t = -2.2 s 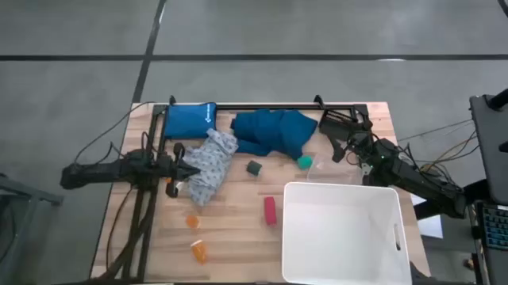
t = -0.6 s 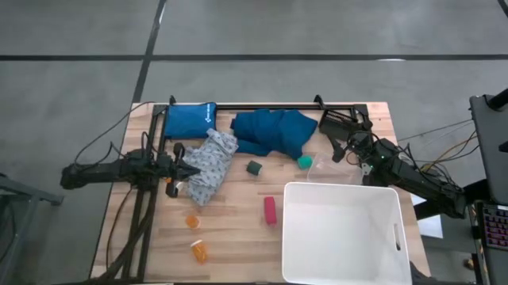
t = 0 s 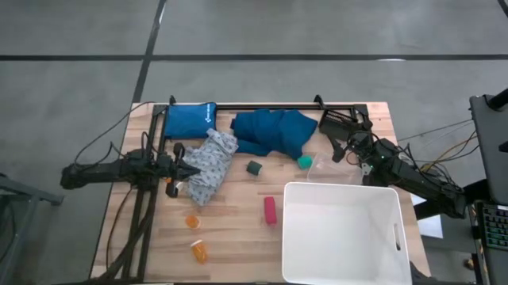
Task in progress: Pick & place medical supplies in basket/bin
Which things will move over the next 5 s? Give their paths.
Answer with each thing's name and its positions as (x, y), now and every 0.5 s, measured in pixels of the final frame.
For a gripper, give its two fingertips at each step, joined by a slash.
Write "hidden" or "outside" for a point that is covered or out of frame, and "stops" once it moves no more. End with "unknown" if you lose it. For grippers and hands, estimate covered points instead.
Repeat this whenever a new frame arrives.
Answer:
robot's right gripper: (327, 133)/(340, 120) (327, 133)/(340, 120) (327, 133)/(340, 120) (327, 133)/(340, 120) (327, 133)/(340, 120) (327, 133)/(340, 120) (327, 133)/(340, 120) (327, 133)/(340, 120) (327, 134)/(340, 119) (333, 129)/(345, 114) (326, 119)/(337, 104)

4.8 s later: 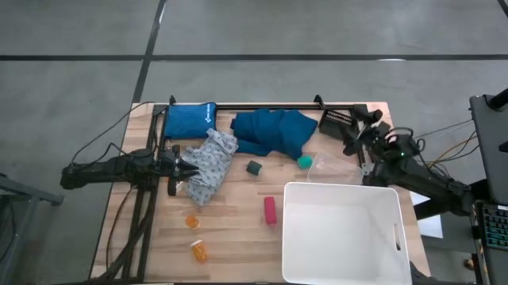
robot's right gripper: (338, 121)/(348, 106) (307, 121)/(316, 106) (283, 120)/(292, 107) (284, 133)/(293, 121) (288, 142)/(297, 129) (304, 145)/(298, 126) (306, 151)/(300, 133) (309, 156)/(301, 140) (311, 163)/(303, 147) (311, 168)/(304, 152) (308, 168)/(302, 152)

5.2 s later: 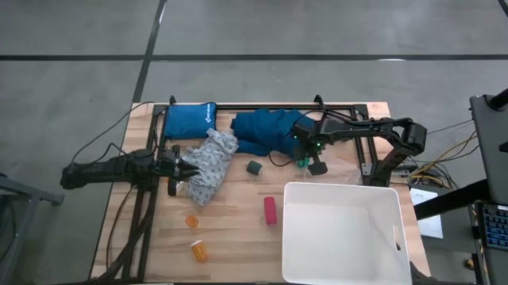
robot's right gripper: (308, 168)/(302, 152) (308, 167)/(304, 155) (307, 165)/(304, 157) (306, 161)/(304, 152) (308, 161)/(305, 152) (309, 163)/(306, 154) (309, 165)/(307, 157) (308, 167)/(306, 156) (307, 169)/(306, 154) (311, 166)/(309, 149) (306, 156)/(311, 141)

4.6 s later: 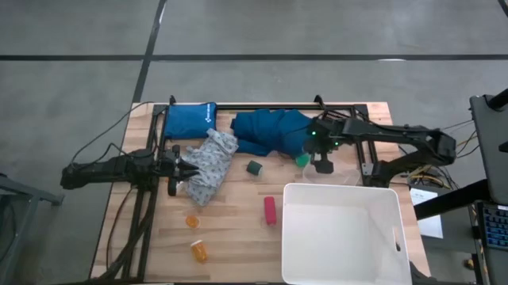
bright green bandage roll: (302, 160) (302, 160) (302, 160) (302, 160) (302, 160) (303, 160) (303, 161) (304, 161) (303, 160) (304, 152) (305, 137)
robot's right gripper: (311, 164)/(309, 147) (303, 153)/(311, 140) (298, 155)/(311, 144) (295, 158)/(308, 149) (296, 162)/(309, 154) (295, 163)/(308, 154) (296, 164)/(308, 156) (298, 163)/(307, 157) (298, 162)/(305, 157) (300, 158)/(306, 151) (295, 143)/(300, 134)

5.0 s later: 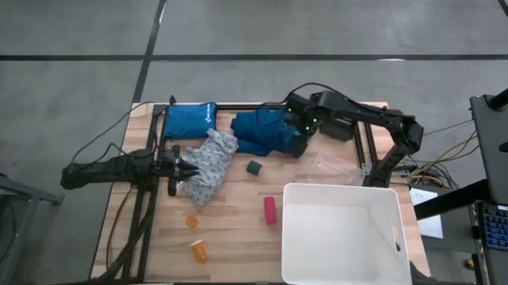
bright green bandage roll: (305, 137) (319, 127) (334, 125) (339, 129) (345, 132) stops
robot's right gripper: (295, 143)/(300, 134) (313, 135)/(318, 126) (327, 128)/(335, 121) (332, 129)/(343, 126) (339, 130)/(350, 128) stops

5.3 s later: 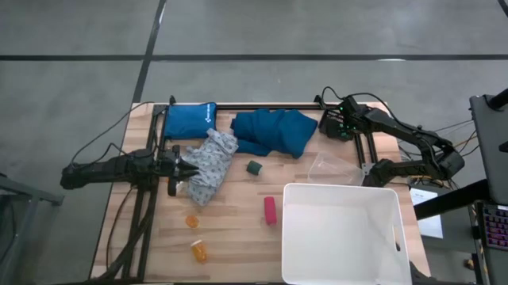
robot's right gripper: (336, 130)/(348, 129) (336, 130)/(349, 129) (333, 127)/(346, 126) (333, 116)/(346, 115) (318, 110)/(325, 106) (301, 126)/(305, 119) (272, 145)/(277, 136) (258, 160)/(263, 149) (252, 170)/(259, 158) (253, 169)/(260, 156) (252, 173)/(259, 160)

